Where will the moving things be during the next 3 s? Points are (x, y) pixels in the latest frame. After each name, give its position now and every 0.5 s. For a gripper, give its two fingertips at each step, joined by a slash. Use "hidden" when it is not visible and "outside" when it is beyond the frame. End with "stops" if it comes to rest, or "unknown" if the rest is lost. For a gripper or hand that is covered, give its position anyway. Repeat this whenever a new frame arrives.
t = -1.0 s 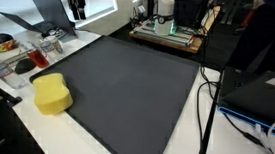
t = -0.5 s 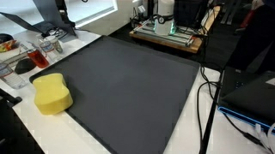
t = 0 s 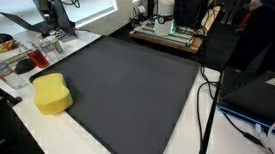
gripper: (57, 27)/(51, 25) (46, 29)/(39, 27) (31, 26)/(25, 24) (21, 23)/(19, 23) (6, 16)/(11, 18) (11, 3)/(20, 4) outside

